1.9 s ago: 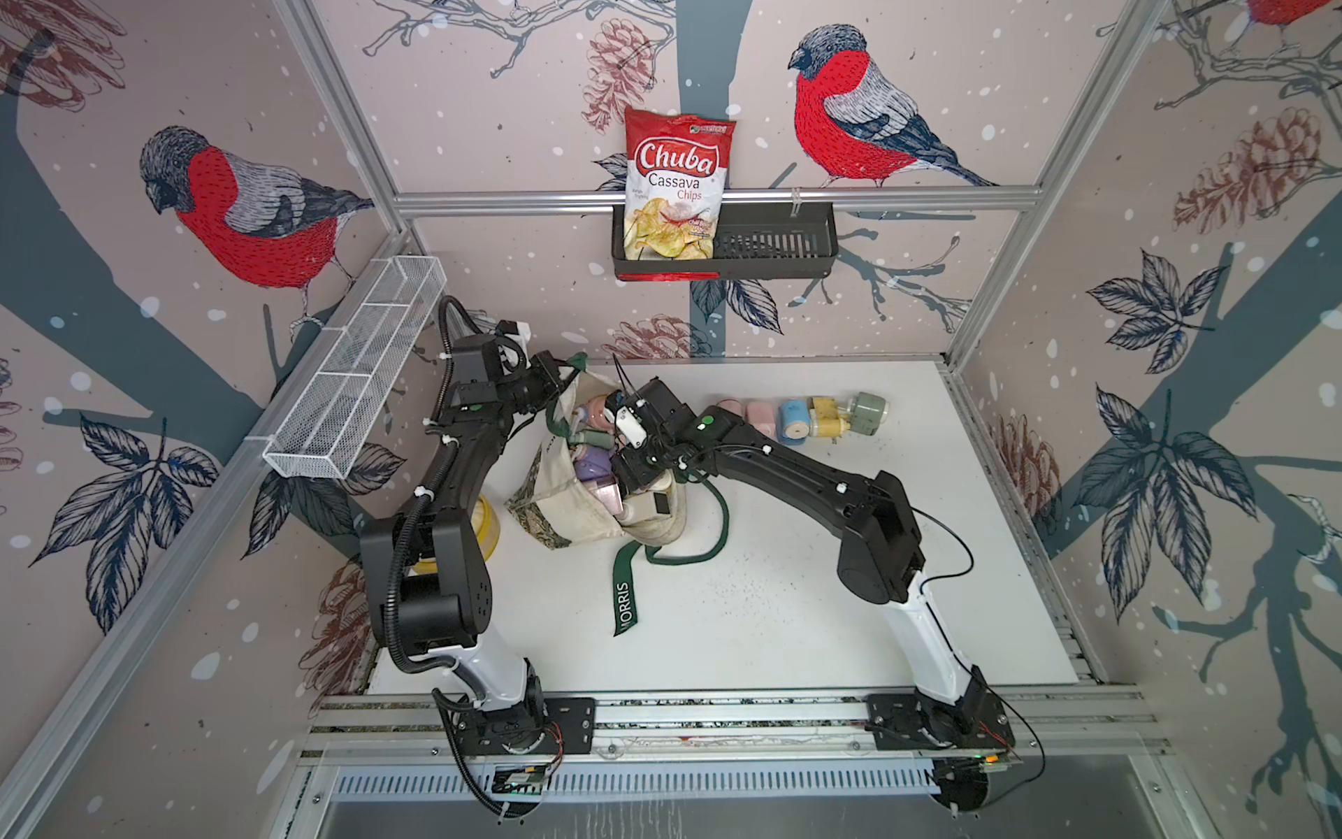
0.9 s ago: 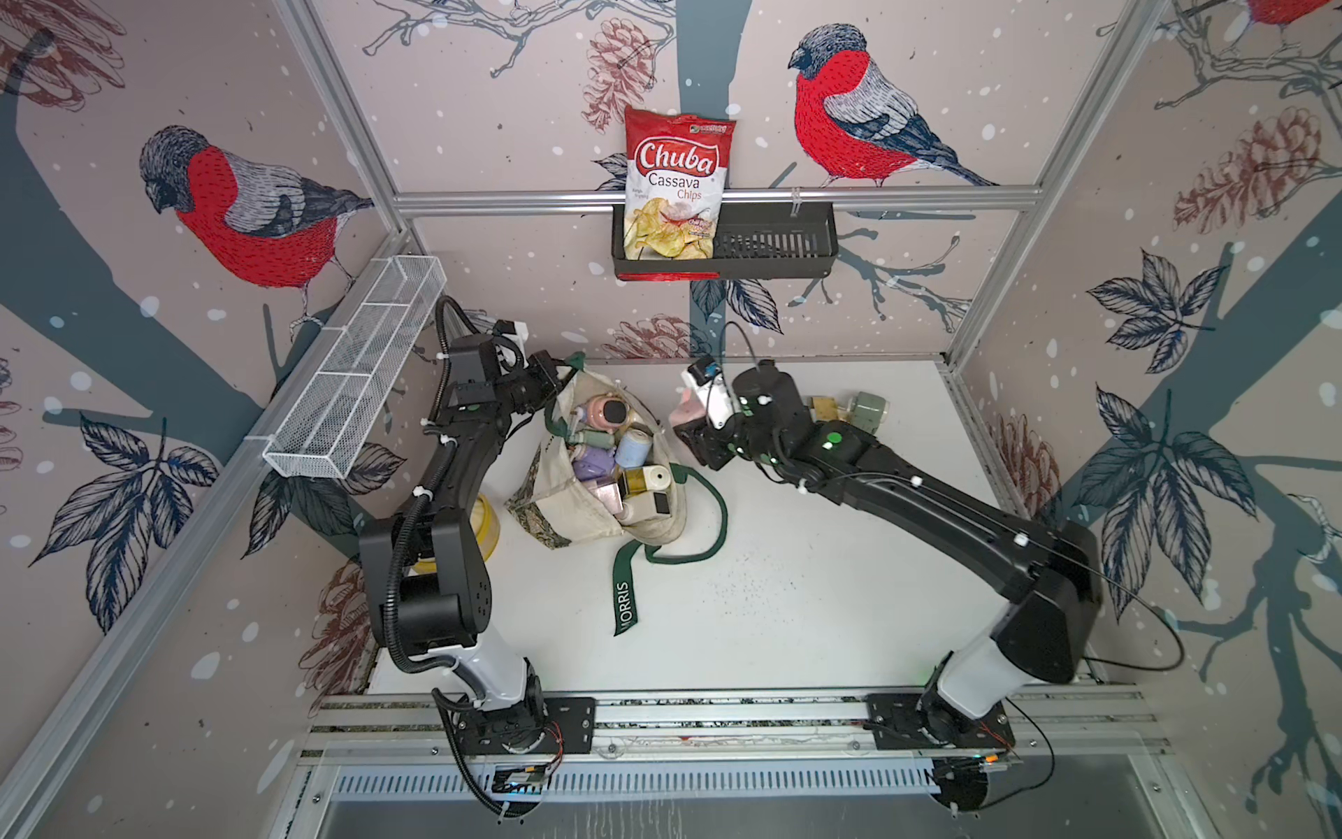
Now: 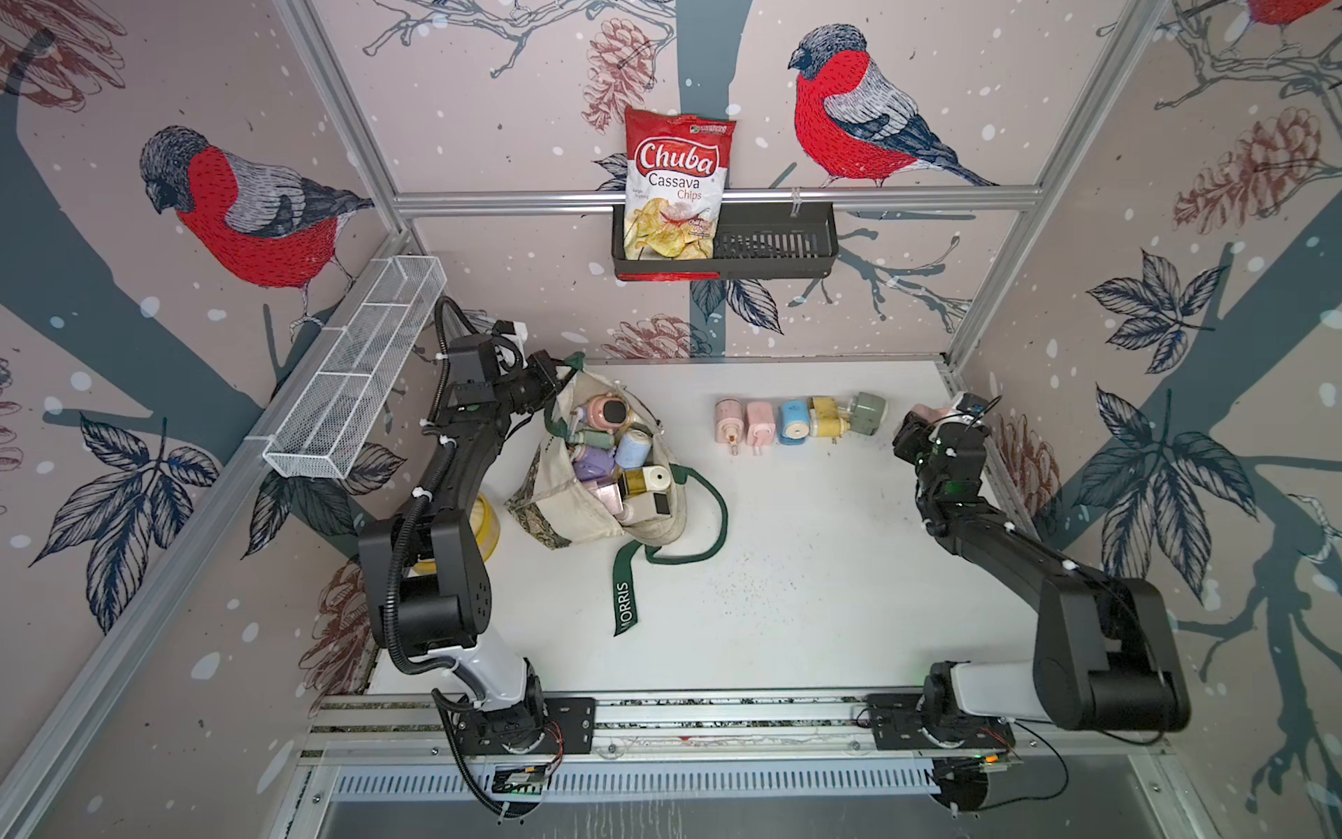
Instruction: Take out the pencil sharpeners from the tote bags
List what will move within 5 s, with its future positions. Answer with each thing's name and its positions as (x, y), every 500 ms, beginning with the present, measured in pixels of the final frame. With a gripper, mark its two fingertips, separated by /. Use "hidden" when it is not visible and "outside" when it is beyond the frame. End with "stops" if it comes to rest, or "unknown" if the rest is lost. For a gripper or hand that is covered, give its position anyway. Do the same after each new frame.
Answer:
robot's right gripper: (911, 416)/(938, 429) (916, 407)/(938, 423) (912, 401)/(934, 416) (904, 408)/(928, 421) (899, 412)/(923, 424) (896, 408)/(926, 422) (903, 399)/(938, 415) (885, 373)/(924, 387) (910, 371)/(959, 391) (770, 383)/(807, 376) (646, 479)/(672, 446)

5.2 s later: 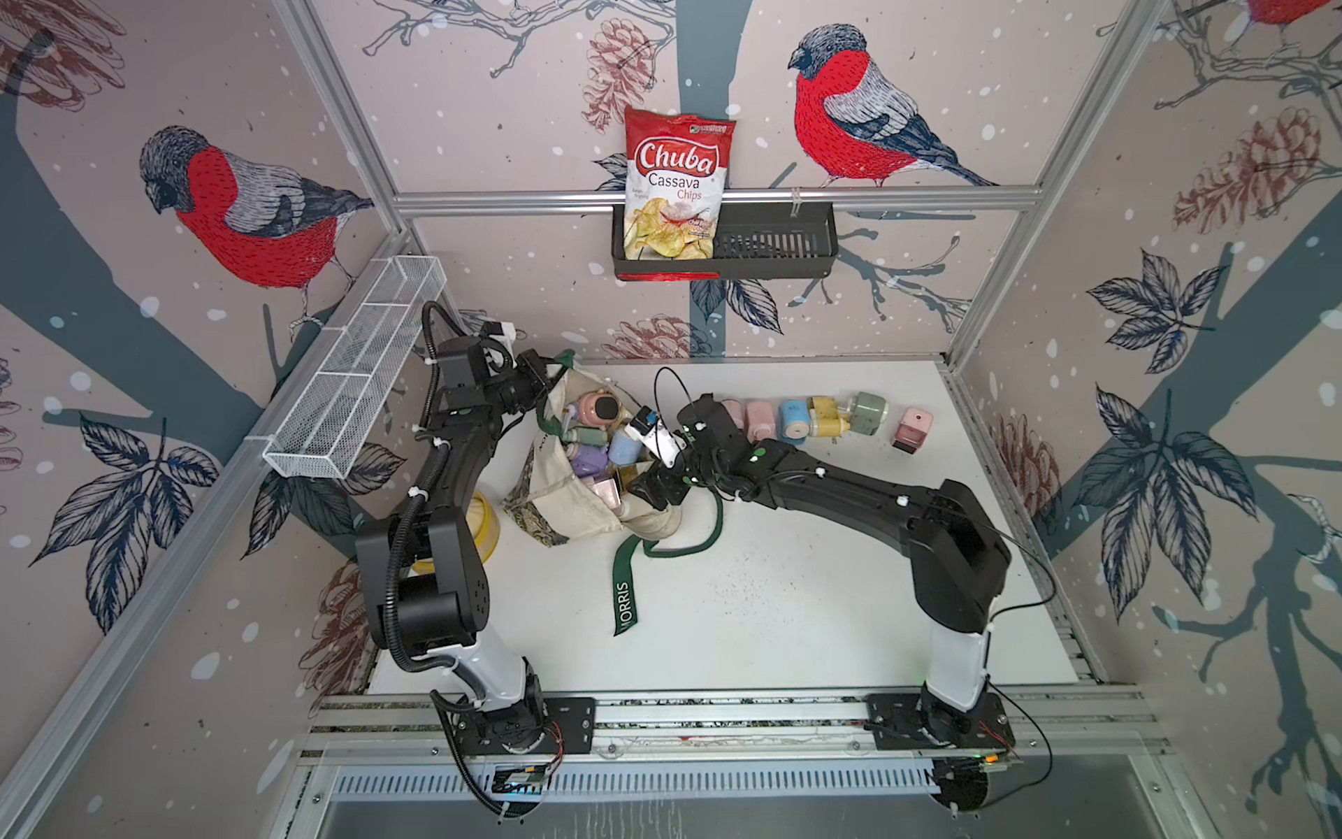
light pink pencil sharpener: (606, 493) (579, 500) (576, 498) (577, 496) (577, 495) (577, 496) (576, 498) (575, 499) (576, 496) (586, 489) (628, 473)
robot's right gripper: (626, 490)/(649, 458) (582, 533)/(604, 498) (581, 530)/(611, 491) (584, 495)/(612, 457) (585, 503)/(604, 460) (582, 511)/(591, 458) (568, 514)/(571, 462) (570, 511)/(571, 474) (582, 514)/(586, 477) (592, 511)/(601, 474) (622, 480)/(639, 444)

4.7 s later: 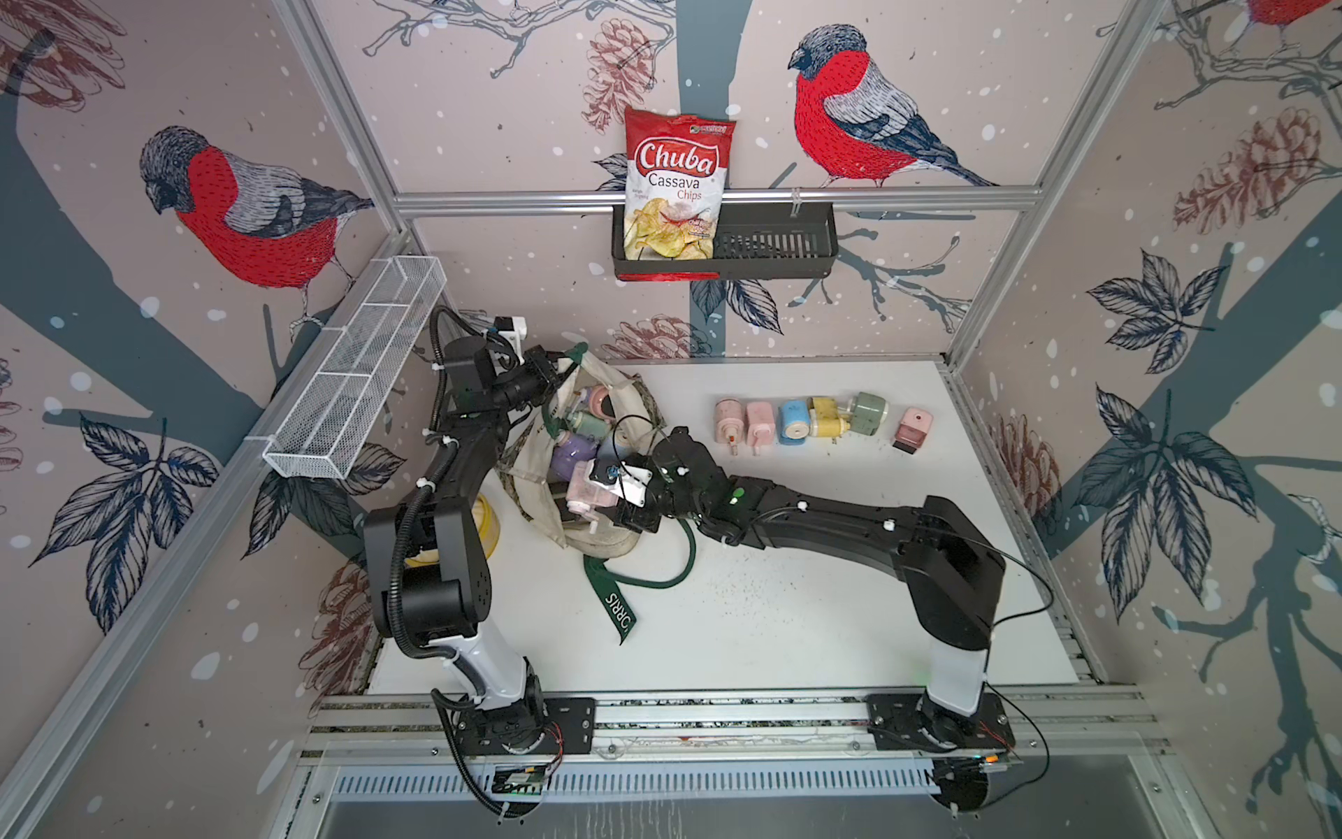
light pink pencil sharpener: (589, 487) (653, 463) (706, 449) (715, 468) hidden hidden hidden (724, 461) stops
robot's right gripper: (598, 508)/(609, 471) (658, 461)/(681, 431) (701, 468)/(731, 457) (709, 481)/(740, 478) (720, 476)/(750, 477) (713, 475)/(748, 477) (707, 481)/(751, 479) (685, 504)/(720, 480) (607, 504)/(633, 472) (590, 514)/(613, 483) (598, 536)/(617, 505)

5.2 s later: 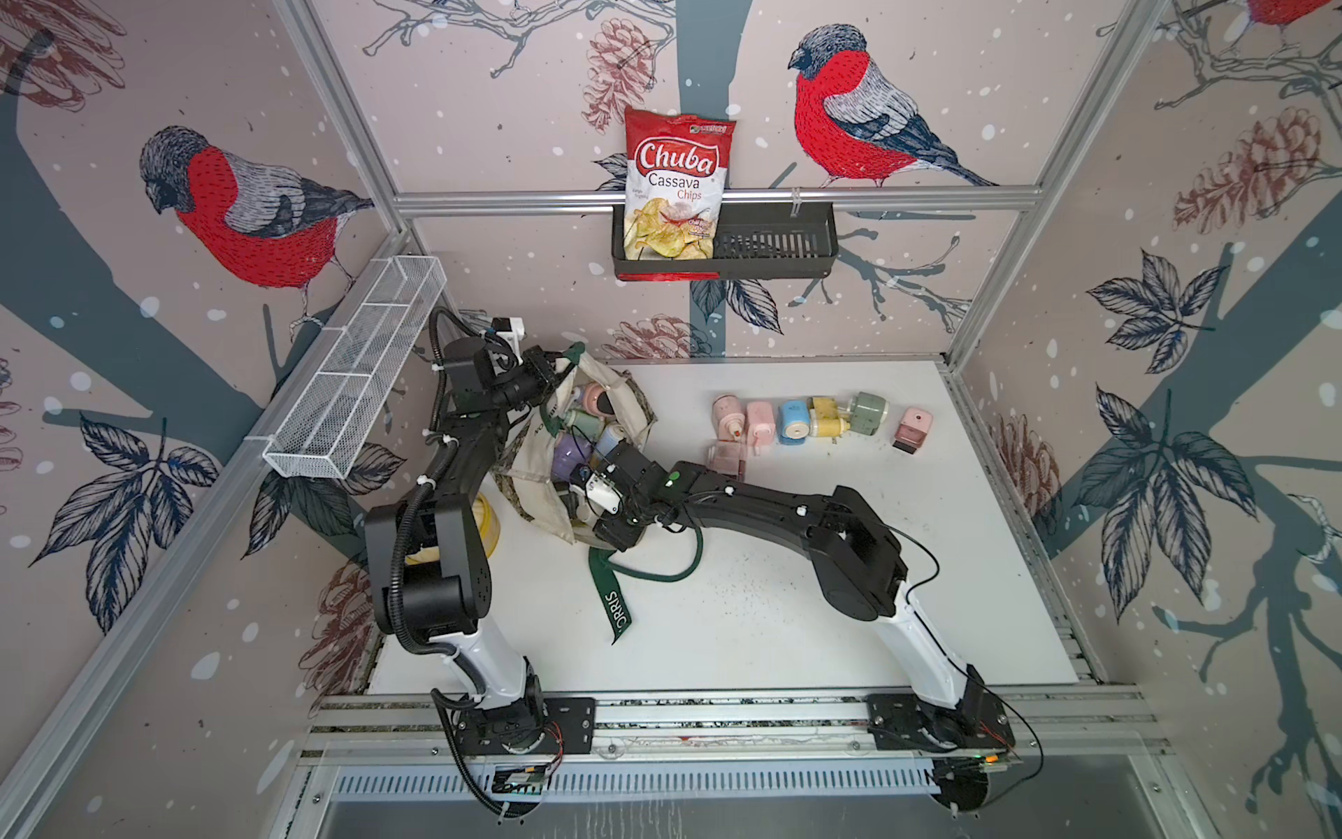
cream pencil sharpener: hidden hidden hidden hidden hidden (723, 443) (761, 453) (772, 459) (761, 464) stops
robot's right gripper: (599, 537)/(617, 506) (605, 532)/(622, 502) (598, 528)/(611, 505) (601, 521)/(615, 500) (617, 502)/(634, 481) (727, 464)/(748, 457) (761, 474)/(781, 475) (754, 478)/(771, 482) (748, 475)/(764, 481) (744, 475)/(761, 483) (736, 469)/(766, 483)

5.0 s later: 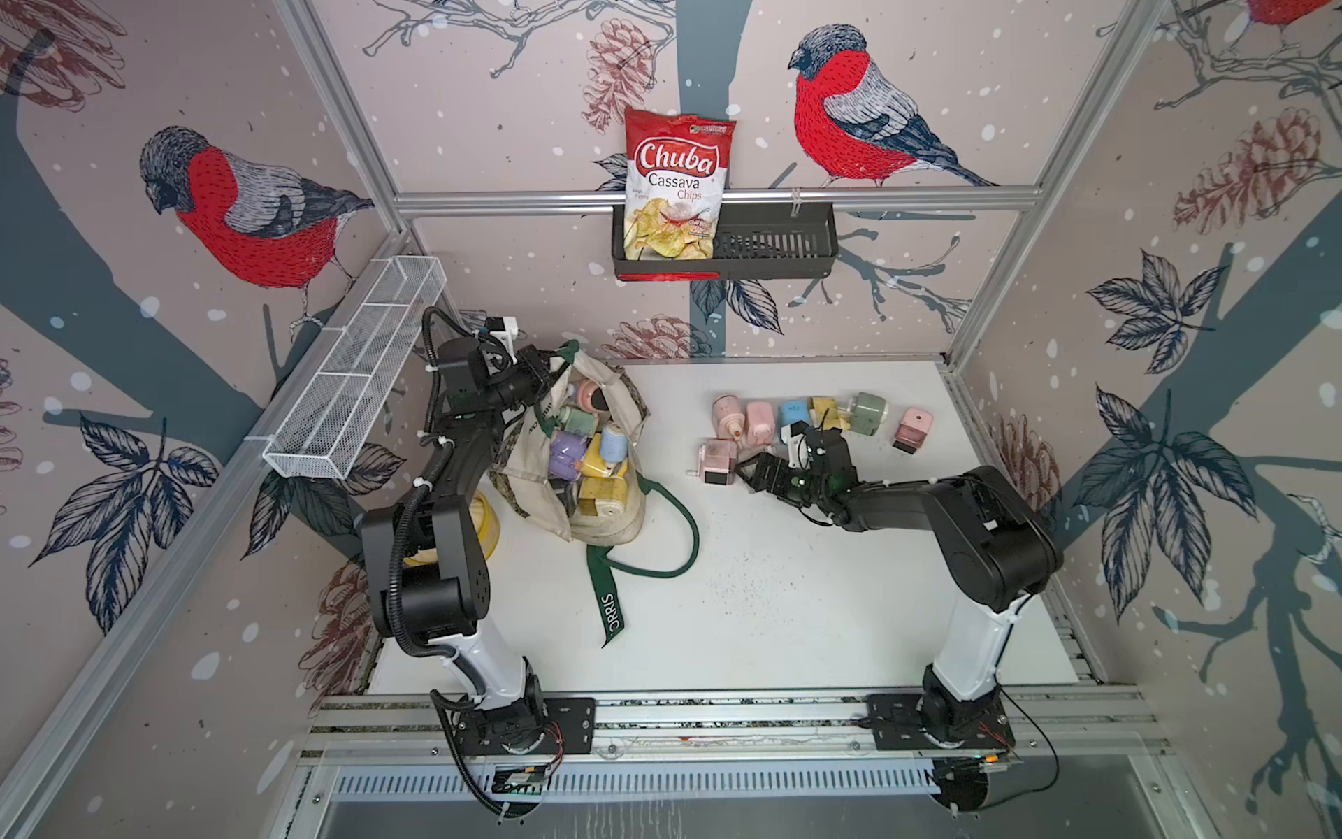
robot's right gripper: (736, 469)/(766, 483) (743, 477)/(775, 487) (775, 434)/(820, 432) (758, 433)/(796, 429) (602, 472)/(636, 462) (574, 459)/(608, 457) (597, 447)/(631, 450) (597, 433)/(630, 435) (608, 431)/(632, 431) (607, 450)/(634, 444) (610, 462)/(636, 451)

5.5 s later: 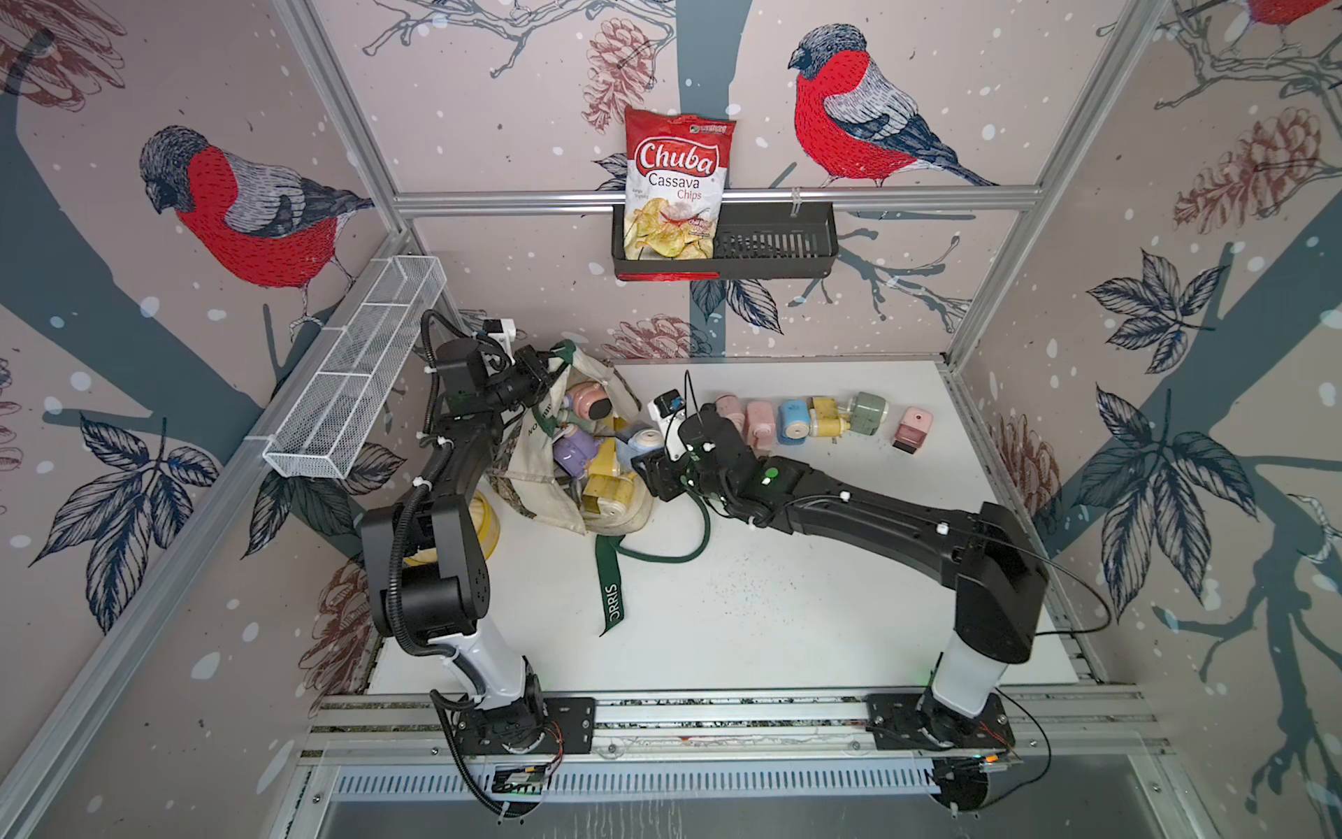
light blue pencil sharpener: (646, 445) (795, 434) (816, 453) (816, 472) (808, 473) (803, 474) (801, 472) (803, 474) hidden hidden hidden
robot's right gripper: (636, 460)/(662, 447) (787, 444)/(816, 442) (806, 453)/(835, 454) (800, 473)/(829, 472) (792, 478)/(820, 477) (789, 473)/(818, 472) (784, 475)/(820, 473) (770, 442)/(814, 437) (673, 453)/(713, 436) (621, 437)/(647, 425) (636, 440)/(638, 439)

